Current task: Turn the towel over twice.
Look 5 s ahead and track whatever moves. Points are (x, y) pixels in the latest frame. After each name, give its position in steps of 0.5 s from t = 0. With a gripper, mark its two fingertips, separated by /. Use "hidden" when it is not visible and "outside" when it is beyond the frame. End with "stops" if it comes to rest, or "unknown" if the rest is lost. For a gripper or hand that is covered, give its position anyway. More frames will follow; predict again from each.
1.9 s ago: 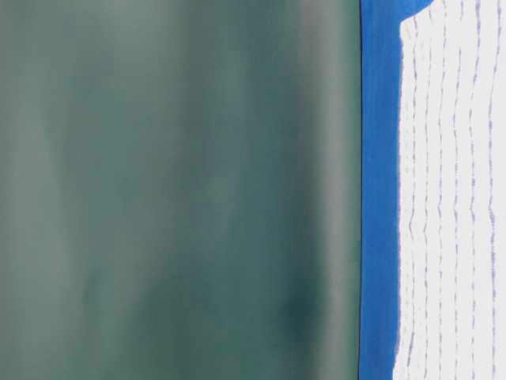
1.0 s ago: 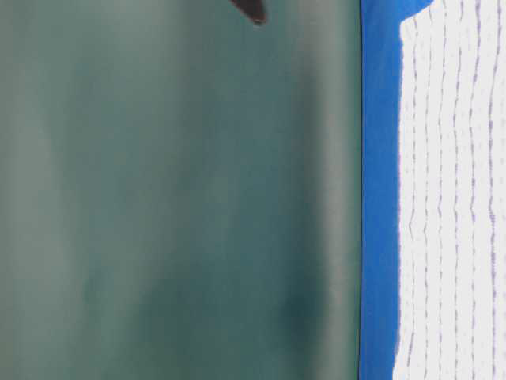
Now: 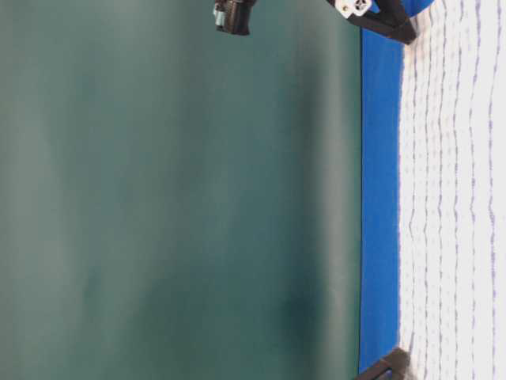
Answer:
white towel with blue stripes: (457, 194) (457, 194) (435, 194) (328, 196) (255, 194) (284, 192) (370, 192) (455, 192) (462, 192) stops
right gripper: (409, 42)/(414, 36) (406, 40)/(410, 36) (350, 44)/(354, 38) (222, 42)/(226, 37) (140, 34)/(144, 30) outside outside outside outside outside outside
left gripper: (398, 349)/(408, 356) (399, 355)/(406, 359) (346, 354)/(351, 358) (212, 344)/(217, 347) (135, 343)/(140, 346) outside outside outside outside outside outside

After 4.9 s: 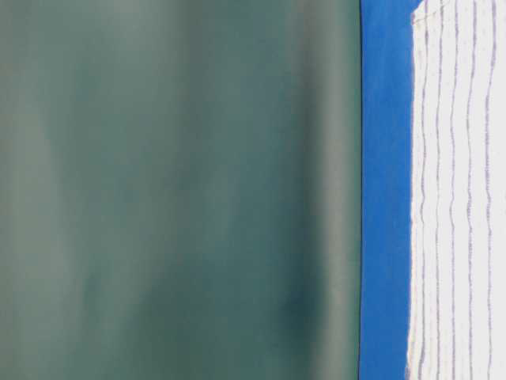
white towel with blue stripes: (462, 192) (462, 192) (462, 192) (462, 192) (462, 192) (462, 192) (462, 192) (442, 193) (360, 193) (288, 192) (269, 192)
right gripper: outside outside outside outside (313, 6)/(319, 1) (388, 25)/(393, 19) (417, 32)/(422, 26) (368, 39)/(373, 33) (257, 46)/(261, 40) (175, 44)/(179, 39) (159, 33)/(164, 29)
left gripper: outside outside outside outside outside (415, 348)/(424, 355) (412, 344)/(419, 350) (372, 340)/(378, 344) (255, 327)/(260, 330) (169, 319)/(175, 322) (161, 322)/(166, 325)

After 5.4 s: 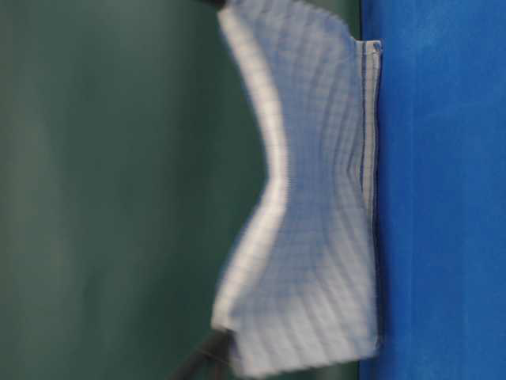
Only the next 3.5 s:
white towel with blue stripes: (305, 194) (370, 194) (435, 194) (459, 194) stops

